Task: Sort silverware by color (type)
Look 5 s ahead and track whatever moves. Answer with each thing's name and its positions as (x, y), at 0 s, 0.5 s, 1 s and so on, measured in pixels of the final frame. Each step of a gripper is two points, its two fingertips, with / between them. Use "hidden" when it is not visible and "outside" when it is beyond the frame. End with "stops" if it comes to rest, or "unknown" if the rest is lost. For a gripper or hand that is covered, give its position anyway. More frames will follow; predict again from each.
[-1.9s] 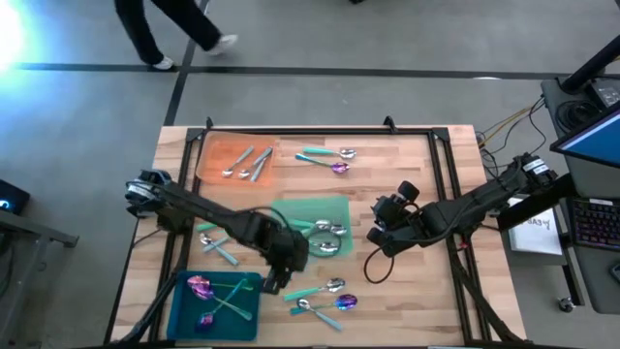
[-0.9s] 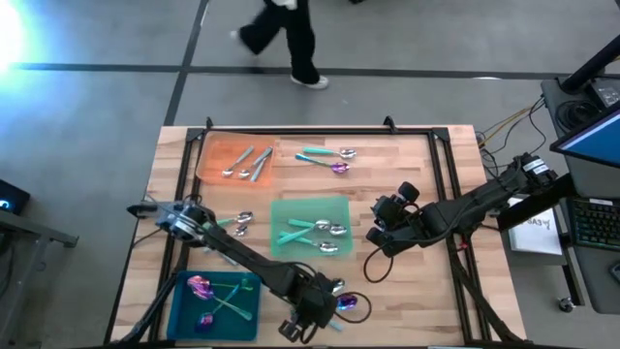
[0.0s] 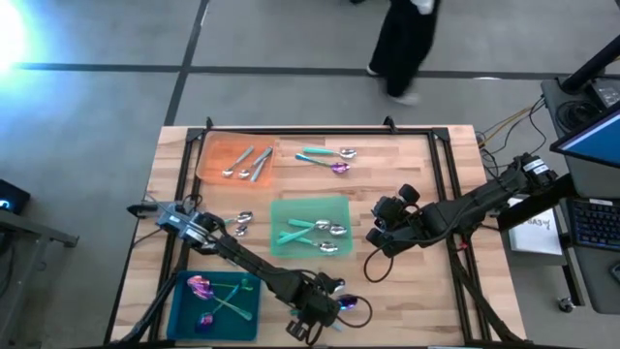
small spoon with light blue handle: (320, 314) hidden hidden hidden hidden hidden hidden (248, 163) stops
robot's left gripper: (320, 313)/(317, 318) (317, 323)/(317, 323) (307, 300)/(306, 301) (292, 272)/(292, 272) (269, 219)/(269, 220) (252, 167)/(252, 168) (243, 155)/(243, 155) (244, 154)/(247, 157) (249, 168)/(253, 173) (246, 197)/(250, 202) (222, 209)/(226, 214)

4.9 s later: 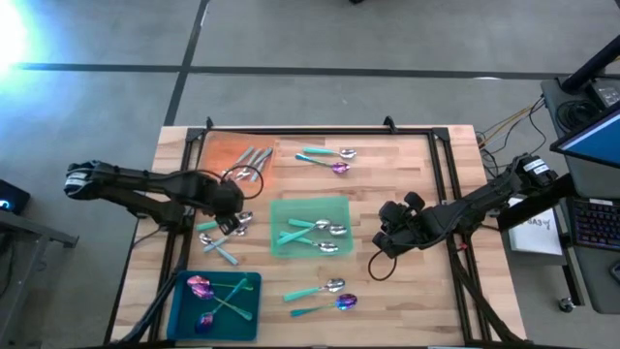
spoon with mint green handle: (224, 222) (224, 222) (224, 221) (230, 216) (257, 206) (285, 197) (316, 201) (338, 207) (336, 206) (333, 211) (329, 217)
robot's left gripper: (225, 207)/(228, 212) (214, 220)/(217, 224) (215, 222)/(219, 226) (217, 222)/(219, 224) (228, 211)/(229, 212) (278, 194)/(279, 195) (318, 200)/(319, 202) (341, 203)/(341, 205) (338, 202)/(339, 205) (313, 205)/(317, 216) (266, 213)/(271, 221)
robot's right gripper: (381, 218)/(386, 213) (383, 218)/(387, 212) (383, 218)/(387, 213) (382, 219)/(386, 213) (381, 219)/(386, 213) (348, 215)/(352, 208) (328, 215)/(331, 205) (329, 214)/(331, 205) (330, 210)/(331, 205) (331, 210)/(332, 206) (325, 223)/(327, 220)

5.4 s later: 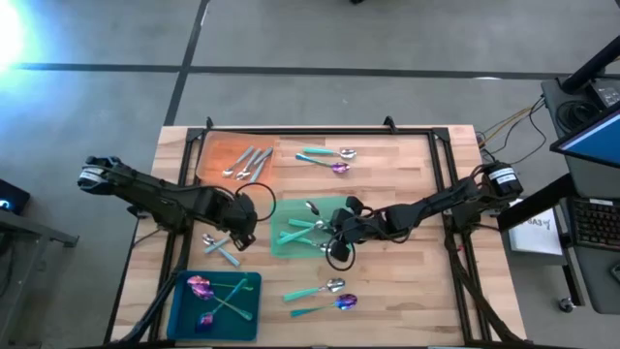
robot's left gripper: (239, 221)/(244, 228) (235, 223)/(240, 231) (224, 227)/(230, 234) (222, 232)/(228, 239) (218, 236)/(224, 242) (223, 240)/(224, 241) (242, 216)/(243, 217) (261, 199)/(262, 199) (270, 187)/(270, 188) (253, 155)/(253, 155) (244, 150)/(246, 151)
robot's right gripper: (325, 228)/(326, 225) (325, 232)/(328, 222) (329, 228)/(332, 218) (335, 224)/(338, 214) (337, 224)/(340, 214) (337, 224)/(341, 214) (337, 224)/(341, 214) (337, 224)/(341, 214) (330, 222)/(334, 212) stops

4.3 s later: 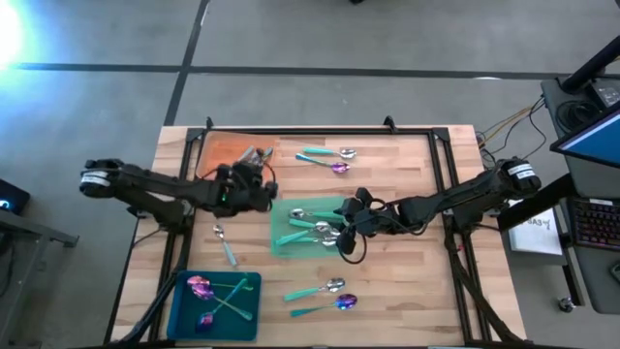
robot's left gripper: (260, 166)/(261, 166) (245, 148)/(246, 148) (243, 150)/(249, 153) (277, 163)/(285, 168) (299, 177)/(305, 184) (300, 178)/(306, 186) (290, 164)/(296, 172) (286, 159)/(293, 167) stops
robot's right gripper: (329, 222)/(333, 212) (330, 222)/(334, 213) (333, 218)/(338, 208) (341, 176)/(346, 166) (340, 163)/(343, 154) (334, 151)/(337, 142) (332, 150)/(335, 142) (330, 149)/(332, 140) (331, 149)/(334, 141) (331, 154)/(334, 148) (333, 150)/(333, 150)

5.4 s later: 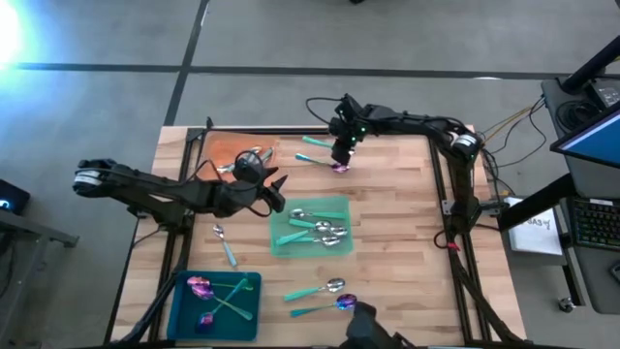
spoon with mint green handle: (328, 145) (316, 159) (309, 169) (310, 176) (312, 183) (315, 197) (316, 220) (315, 230) stops
robot's left gripper: (279, 168)/(286, 175) (294, 180)/(300, 187) (298, 171)/(304, 178) (302, 165)/(308, 172) (309, 176)/(310, 178) (316, 192)/(317, 195) (317, 209)/(318, 212) (314, 205)/(317, 213) (307, 193)/(310, 201) (302, 190)/(307, 199) (298, 186)/(303, 194)
robot's right gripper: (333, 148)/(333, 147) (323, 153)/(324, 152) (315, 173)/(314, 172) (315, 178)/(315, 177) (319, 183)/(318, 180) (338, 192)/(337, 182) (340, 193)/(340, 184) (344, 196)/(344, 186) (341, 187)/(341, 177) (333, 168)/(335, 159) (328, 168)/(330, 159)

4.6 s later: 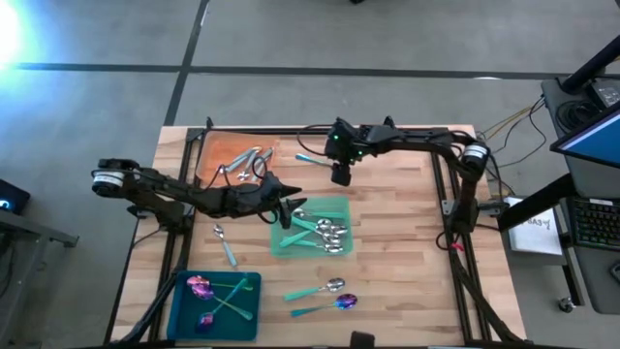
iridescent purple and teal spoon: (323, 163) (323, 163) (323, 163) (321, 162) (315, 160) (309, 157) (304, 157) (299, 159) (295, 160) (294, 167) (294, 168)
robot's left gripper: (302, 190)/(306, 199) (297, 185)/(302, 193) (296, 183)/(301, 191) (295, 182)/(301, 190) (295, 183)/(301, 191) (294, 180)/(300, 188) (298, 169)/(305, 176) (296, 163)/(302, 168) (293, 161)/(299, 166) (291, 159)/(297, 164) (296, 163)/(296, 163)
robot's right gripper: (332, 168)/(334, 159) (328, 166)/(330, 158) (328, 168)/(330, 160) (326, 169)/(327, 164) (330, 170)/(330, 170) (320, 152)/(320, 152) (309, 163)/(309, 163) (307, 164)/(307, 164) (303, 161)/(303, 161) (302, 168)/(302, 168) (302, 169)/(302, 168)

